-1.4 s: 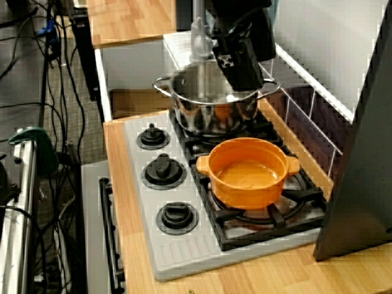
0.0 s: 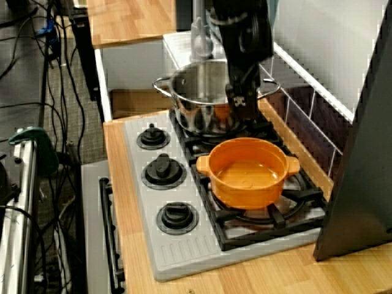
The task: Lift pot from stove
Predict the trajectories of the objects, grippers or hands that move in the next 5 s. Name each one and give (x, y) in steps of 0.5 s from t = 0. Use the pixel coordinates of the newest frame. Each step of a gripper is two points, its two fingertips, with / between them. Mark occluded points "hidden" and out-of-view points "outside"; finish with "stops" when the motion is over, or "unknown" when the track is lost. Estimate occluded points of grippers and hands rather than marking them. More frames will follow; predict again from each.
orange pot: (248, 173) (248, 173) (248, 173) (248, 173) (248, 173) (249, 177) (252, 182) (255, 188) (245, 183) (239, 167) (236, 160)
black robot gripper: (246, 118)/(251, 105) (254, 143)/(256, 124) (259, 160)/(258, 138) (257, 169)/(256, 145) (258, 180)/(257, 156) (257, 173)/(257, 162) (257, 171)/(257, 163) (257, 169)/(257, 163) (248, 161)/(248, 155) (243, 145)/(244, 139) (241, 138)/(242, 133)

